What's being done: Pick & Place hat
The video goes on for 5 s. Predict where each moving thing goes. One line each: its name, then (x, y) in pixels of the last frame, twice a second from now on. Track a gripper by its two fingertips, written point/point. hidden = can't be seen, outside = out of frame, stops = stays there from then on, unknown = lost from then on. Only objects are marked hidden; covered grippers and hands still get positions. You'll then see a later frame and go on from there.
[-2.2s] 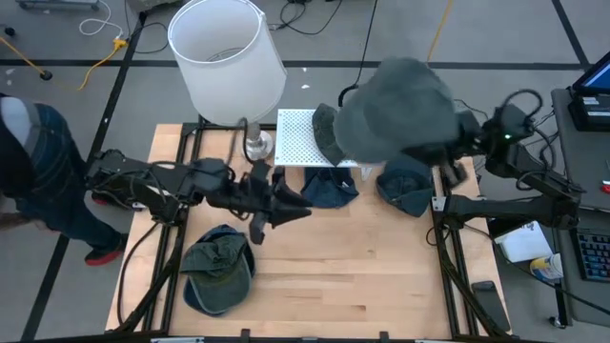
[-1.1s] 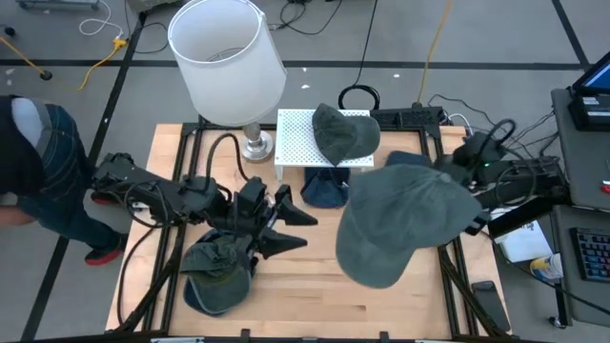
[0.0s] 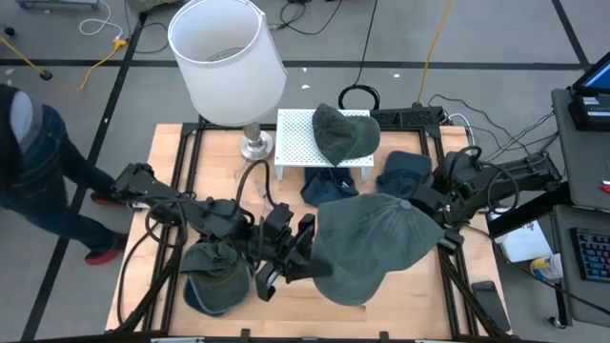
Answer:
gray-green baseball cap: (372, 244) (368, 248) (350, 220) (350, 200) (352, 197) (346, 198) (343, 205) (338, 213) (328, 238) (326, 262) (327, 279)
robot's left gripper: (334, 268)/(331, 274) (329, 277)/(329, 278) (323, 261)/(323, 261) (329, 241)/(329, 242) (332, 235)/(332, 235) (335, 237)/(335, 239) (338, 248)/(338, 250) (334, 256)/(334, 256) (309, 273)/(309, 273) (295, 293)/(295, 293) (307, 305)/(307, 305)
robot's right gripper: (392, 255)/(391, 255) (408, 259)/(390, 252) (386, 243)/(369, 232) (377, 231)/(363, 221) (375, 226)/(362, 217) (373, 230)/(372, 230) (380, 235)/(379, 234) (389, 243)/(379, 237) (393, 224)/(383, 217) (379, 231)/(372, 227) (357, 237)/(353, 234)

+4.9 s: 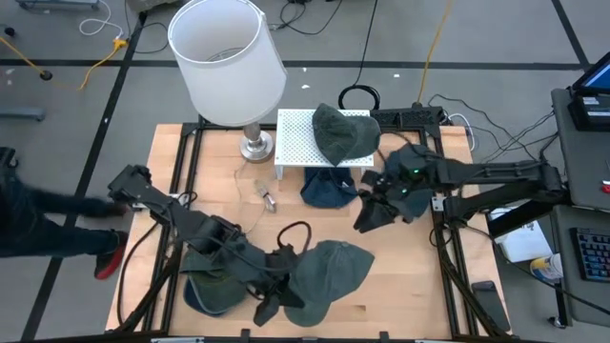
gray-green baseball cap: (326, 279) (333, 280) (333, 284) (333, 282) (334, 280) (335, 278) (336, 276) (336, 273) (346, 262) (397, 199) (378, 156)
robot's left gripper: (304, 305)/(304, 305) (311, 304)/(311, 304) (307, 308)/(307, 308) (304, 314)/(304, 314) (310, 301)/(310, 301) (308, 304)/(308, 305) (312, 298)/(312, 298) (315, 290)/(315, 290) (306, 300)/(305, 305) (286, 319)/(284, 326) (257, 331)/(254, 337)
robot's right gripper: (359, 232)/(355, 230) (360, 250)/(354, 248) (361, 249)/(355, 248) (356, 245)/(351, 244) (359, 252)/(354, 250) (361, 253)/(356, 252) (361, 254)/(357, 253) (360, 254)/(360, 254) (377, 246)/(376, 246) (392, 210)/(391, 210) (389, 142)/(388, 141)

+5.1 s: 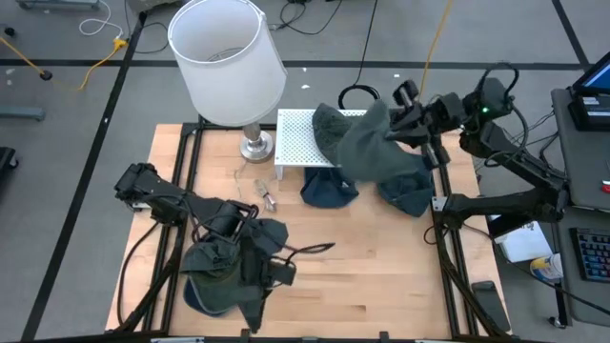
gray-green baseball cap: (375, 148) (380, 108) (386, 69) (397, 87) (379, 119) (368, 123) (361, 121) (357, 122) (354, 125) (352, 127) (349, 131)
robot's left gripper: (257, 328)/(254, 332) (294, 281)/(293, 284) (320, 244)/(321, 247) (318, 245)/(319, 248) (311, 208)/(311, 216) (277, 192)/(277, 203) (269, 207)/(268, 220) (268, 209)/(267, 221) (268, 209)/(267, 221) (268, 210)/(266, 222) (266, 218)/(263, 231)
robot's right gripper: (388, 134)/(387, 133) (390, 90)/(391, 89) (400, 43)/(401, 42) (405, 60)/(407, 60) (394, 77)/(395, 77) (378, 86)/(379, 86) (368, 94)/(369, 94) (351, 94)/(353, 94) (339, 104)/(340, 104) (333, 110)/(334, 110) (336, 130)/(337, 130)

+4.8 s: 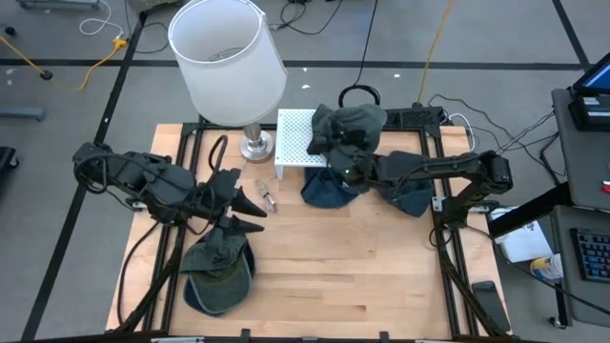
gray-green baseball cap: (351, 130) (347, 131) (345, 126) (352, 121) (357, 114) (360, 110) (352, 119) (345, 123) (341, 123) (339, 122) (336, 122)
robot's left gripper: (267, 216)/(264, 228) (266, 218)/(264, 231) (267, 218)/(264, 231) (266, 223)/(262, 236) (267, 221)/(263, 234) (266, 222)/(262, 235) (266, 225)/(261, 238) (266, 227)/(261, 240) (266, 227)/(261, 240) (265, 230)/(259, 243) (261, 238)/(254, 251)
robot's right gripper: (328, 123)/(329, 123) (329, 138)/(330, 138) (334, 113)/(335, 113) (354, 95)/(355, 95) (367, 79)/(368, 79) (361, 84)/(362, 84) (347, 95)/(348, 95) (336, 106)/(337, 106) (304, 131)/(306, 130) (303, 141)/(305, 141) (300, 149)/(307, 147)

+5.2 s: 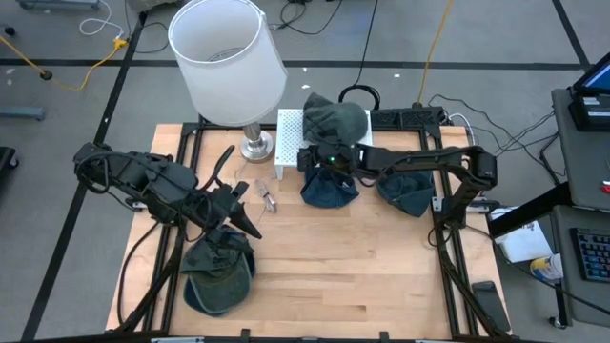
gray-green baseball cap: (335, 122) (335, 124) (335, 124) (335, 124) (335, 124) (335, 124) (333, 124) (332, 124) (331, 125) (335, 133) (338, 139)
robot's left gripper: (261, 238)/(254, 251) (261, 238)/(254, 251) (262, 236)/(256, 248) (271, 216)/(269, 226) stops
robot's right gripper: (300, 148)/(308, 146) (316, 125)/(326, 122) (356, 93)/(364, 92) (374, 93)/(383, 96) (373, 102)/(377, 108) (362, 107)/(367, 112) (360, 111)/(365, 115) (354, 116)/(357, 119) (355, 116)/(355, 117) (361, 120)/(361, 120) (361, 130)/(362, 132)

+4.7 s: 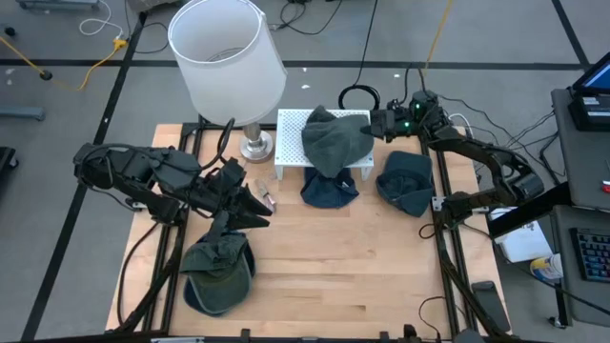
gray-green baseball cap: (336, 140) (338, 138) (338, 138) (338, 138) (338, 138) (338, 138) (338, 138) (338, 137) (339, 131) (342, 123) (341, 122)
robot's right gripper: (360, 129)/(361, 129) (362, 130)/(363, 133) (362, 128)/(363, 134) (376, 121)/(377, 126) (388, 126)/(391, 129) (378, 138)/(380, 140) (368, 142)/(371, 142) (369, 144)/(369, 144) (370, 136)/(370, 136) (371, 125)/(371, 125) (365, 130)/(365, 130)

